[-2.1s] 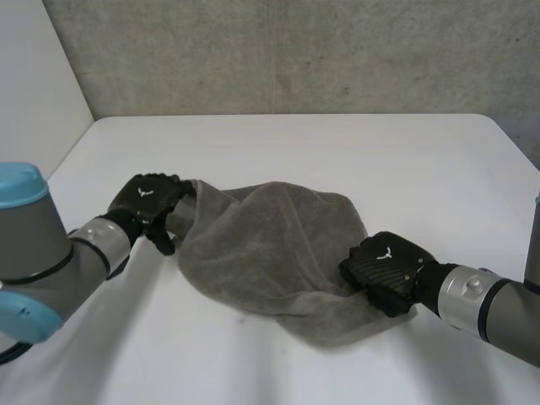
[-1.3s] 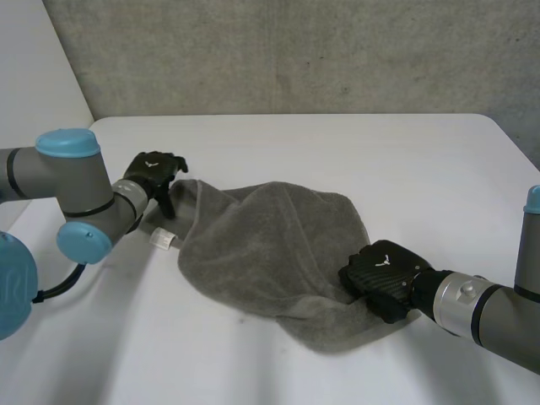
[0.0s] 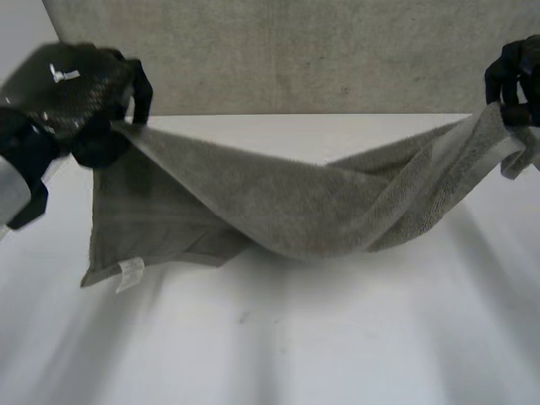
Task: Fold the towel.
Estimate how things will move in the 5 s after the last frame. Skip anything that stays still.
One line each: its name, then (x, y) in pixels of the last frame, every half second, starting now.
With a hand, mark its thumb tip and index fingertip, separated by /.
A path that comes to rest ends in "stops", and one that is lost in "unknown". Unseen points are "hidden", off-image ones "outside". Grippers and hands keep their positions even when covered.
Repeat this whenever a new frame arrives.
gray towel: (278, 196) (305, 241) (287, 232) (285, 236) (290, 239) (297, 244) (311, 177) (311, 124) (300, 220) (302, 221) (304, 222)
left robot hand: (118, 149)/(139, 127) (192, 192)/(208, 177) (186, 182)/(197, 168) (182, 205)/(195, 189) (182, 214)/(195, 197) (184, 218)/(196, 202) (183, 213)/(196, 197) outside (171, 286)/(195, 260) (173, 274)/(195, 248) (175, 262)/(195, 236)
right robot hand: (509, 118)/(493, 103) (433, 164)/(417, 154) (413, 181)/(393, 133) (389, 255)/(360, 219) (398, 259)/(372, 227) (435, 223)/(405, 195) (455, 211)/(421, 193) outside (448, 249)/(424, 229) (470, 242)/(446, 221) (491, 235)/(468, 213)

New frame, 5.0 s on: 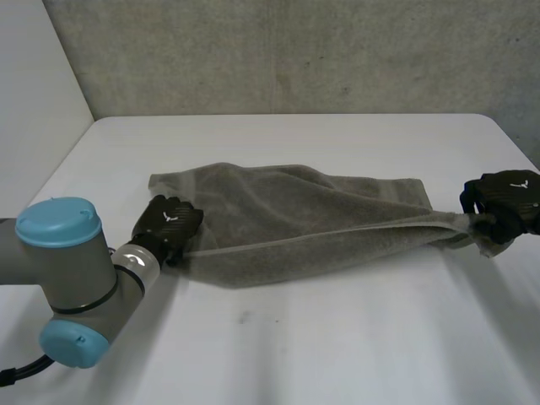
gray towel: (304, 222) (304, 222) (304, 222) (310, 211) (305, 251) (308, 243) (309, 242) (309, 242) (328, 244) (352, 246) (377, 248)
left robot hand: (175, 262)/(195, 236) (169, 271)/(188, 246) (162, 280)/(181, 256) (87, 208)/(105, 181) (117, 249)/(137, 227) (153, 214)/(167, 198) (165, 203)/(189, 150) (158, 221)/(190, 151) (158, 230)/(189, 156) (160, 234)/(188, 159) (162, 239)/(187, 161)
right robot hand: (491, 235)/(468, 213) (493, 234)/(470, 213) (495, 233)/(472, 212) (505, 202)/(488, 183) (506, 246)/(485, 228) (472, 223)/(451, 207) (471, 192)/(450, 141) (487, 222)/(455, 156) (465, 222)/(430, 162) (434, 209)/(397, 160) (403, 197)/(365, 159)

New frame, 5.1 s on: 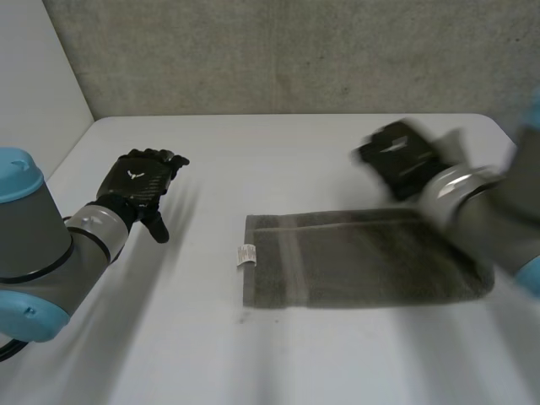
gray towel: (381, 249) (377, 251) (374, 252) (371, 253) (355, 256) (339, 258) (339, 258) (341, 259) (309, 261) (303, 263) (305, 265)
left robot hand: (163, 240)/(187, 162) (176, 237)/(202, 158) (182, 239)/(210, 160) (185, 246)/(213, 166) (184, 246)/(212, 167) (186, 247)/(215, 167) (199, 247)/(229, 166) (208, 252)/(240, 170) (199, 241)/(229, 156) (223, 244)/(251, 158) (255, 252)/(281, 166)
right robot hand: (397, 195)/(359, 159) (360, 238)/(322, 178) (351, 246)/(325, 194) (361, 229)/(353, 207) (319, 270)/(293, 241) (288, 307)/(245, 261) (362, 283)/(321, 216) (432, 292)/(408, 259) (291, 305)/(269, 278) (298, 291)/(278, 248) (350, 266)/(334, 206)

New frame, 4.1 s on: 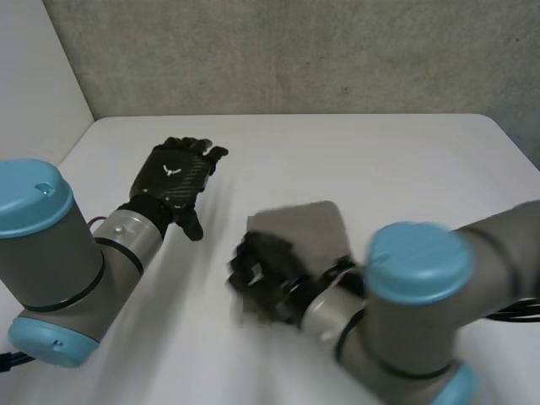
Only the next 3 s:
left robot hand: (197, 238)/(226, 152) (229, 246)/(257, 160) (262, 253)/(287, 168) (294, 261)/(318, 175) (304, 293)/(321, 251) (263, 318)/(287, 273) (249, 271)/(281, 179)
right robot hand: (256, 311)/(233, 283) (308, 286)/(289, 240) (361, 261)/(345, 197) (413, 236)/(401, 154) (418, 253)/(400, 177) (335, 275)/(307, 201) (321, 290)/(299, 223)

